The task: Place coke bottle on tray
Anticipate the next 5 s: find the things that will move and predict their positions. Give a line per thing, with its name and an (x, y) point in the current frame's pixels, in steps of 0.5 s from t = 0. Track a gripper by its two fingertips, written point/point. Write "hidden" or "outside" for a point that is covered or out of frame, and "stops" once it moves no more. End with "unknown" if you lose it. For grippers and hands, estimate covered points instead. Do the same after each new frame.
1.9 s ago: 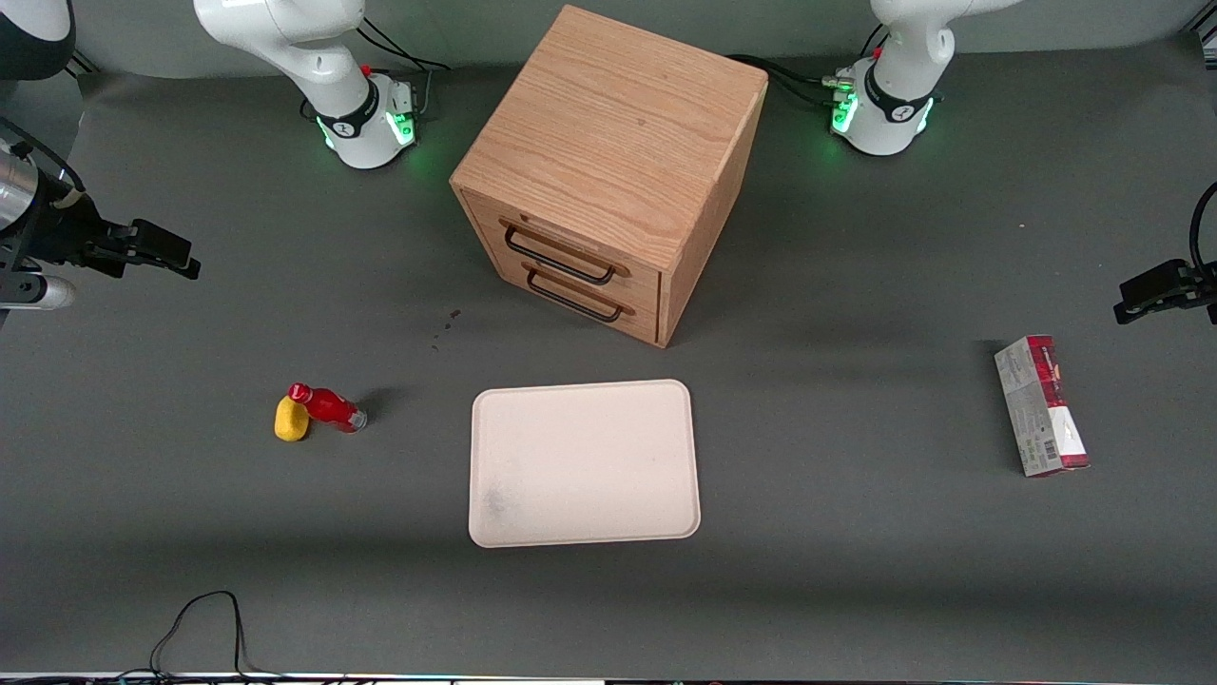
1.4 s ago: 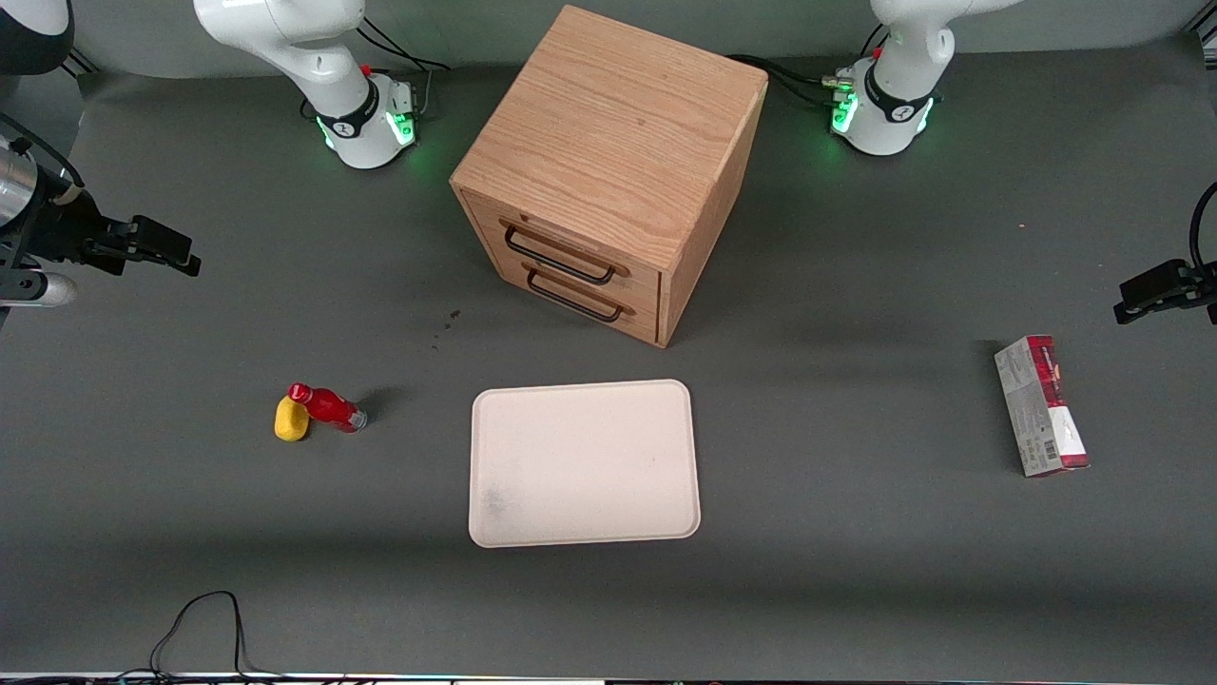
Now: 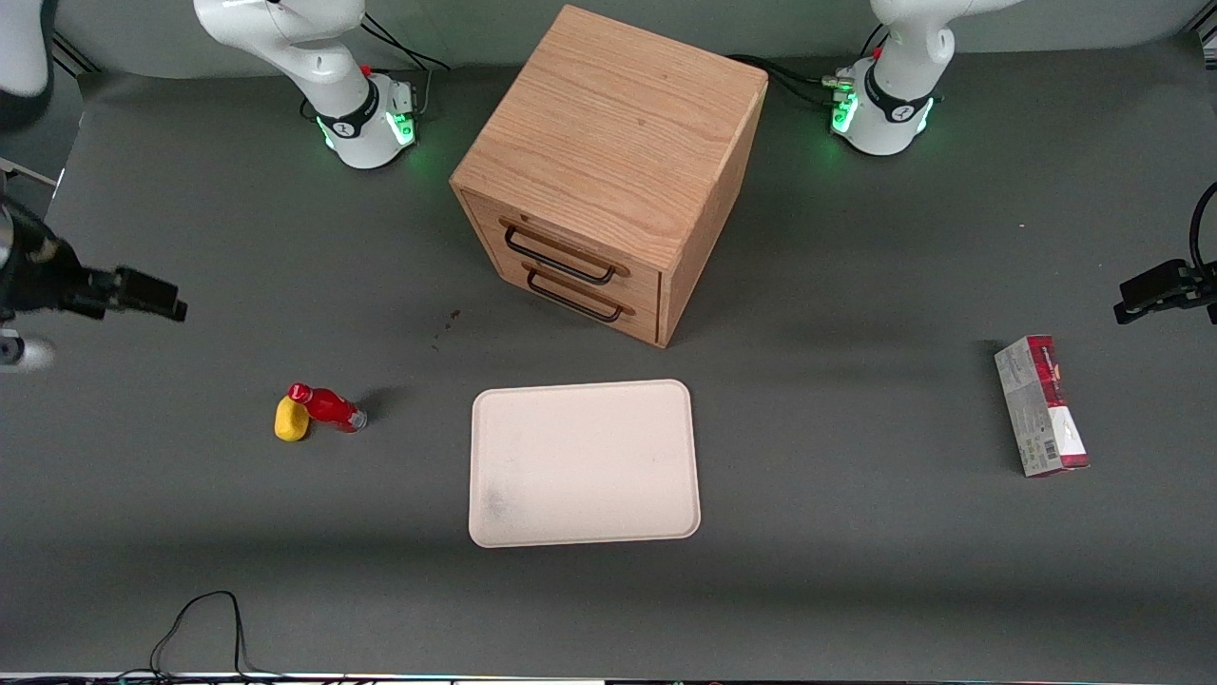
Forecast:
red coke bottle: (329, 407) (329, 407) (329, 407) (329, 407) (329, 407) (329, 407) (329, 407) (329, 407) (328, 408) (308, 392) (258, 348)
gripper: (109, 309)/(182, 311) (126, 360)/(200, 362) (153, 360)/(222, 362) (224, 366)/(285, 365) (258, 367)/(314, 364) (264, 385)/(319, 381) (271, 396)/(326, 393) (278, 399)/(322, 396) (293, 400)/(312, 399) (287, 395)/(306, 394) (200, 339)/(222, 338)

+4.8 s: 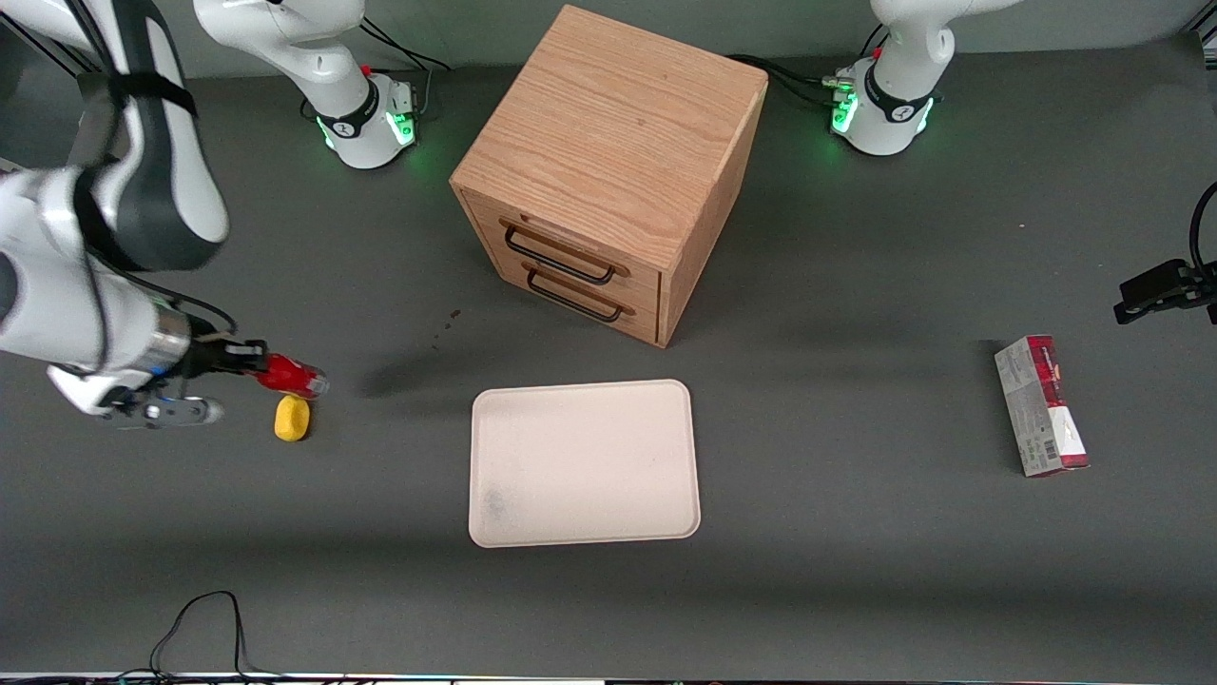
red coke bottle: (287, 373) (226, 321) (266, 341) (359, 401) (420, 440) (481, 479) stops
gripper: (248, 369)/(269, 368) (158, 299)/(182, 298) (172, 317)/(196, 317) (331, 405)/(352, 411) (434, 450)/(452, 460) (452, 470)/(469, 480) (461, 467)/(477, 477) (458, 465)/(482, 480) (443, 457)/(491, 488) (428, 454)/(477, 485) (318, 398)/(380, 415)

